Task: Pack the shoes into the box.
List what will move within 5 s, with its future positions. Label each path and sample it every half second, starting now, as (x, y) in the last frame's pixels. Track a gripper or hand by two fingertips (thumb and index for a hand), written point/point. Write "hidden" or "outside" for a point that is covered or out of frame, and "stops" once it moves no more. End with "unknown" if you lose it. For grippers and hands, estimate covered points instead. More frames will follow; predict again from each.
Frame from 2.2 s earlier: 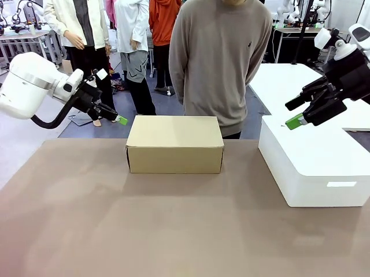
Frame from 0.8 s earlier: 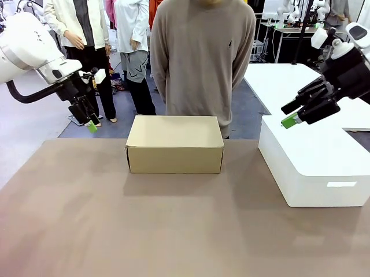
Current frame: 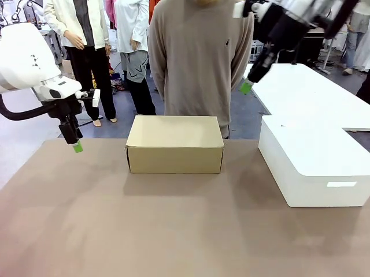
robot's right gripper: (242, 91)/(242, 91) (221, 93)/(221, 93) (222, 90)/(222, 90) (216, 93)/(216, 93) (197, 92)/(197, 93) (185, 101)/(185, 101) (185, 108)/(184, 108) (184, 108)/(184, 108) (182, 121)/(182, 121) (182, 124)/(182, 124) (180, 108)/(180, 108)

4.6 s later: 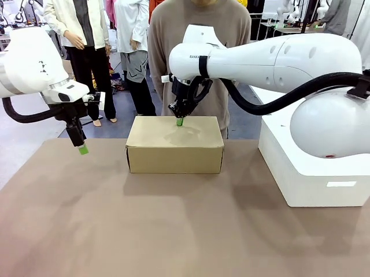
brown cardboard shoe box: (175, 144) (175, 144) (175, 144) (175, 144) (175, 144) (175, 144) (184, 127) (199, 97) (245, 62) (289, 66) (295, 89)
hand on the left: outside outside outside outside (137, 126)/(132, 133) (127, 133)/(127, 140) (132, 116)/(134, 129) (152, 83)/(151, 102) (209, 46)/(209, 65) outside outside
robot's right gripper: (182, 123)/(181, 123) (181, 106)/(181, 106) (191, 111)/(191, 111) (193, 113)/(193, 114) (205, 115)/(196, 120) (232, 133)/(213, 145) (247, 155)/(226, 168) (246, 159)/(226, 172) (246, 158)/(226, 171) (249, 157)/(229, 171) (257, 160)/(237, 174)

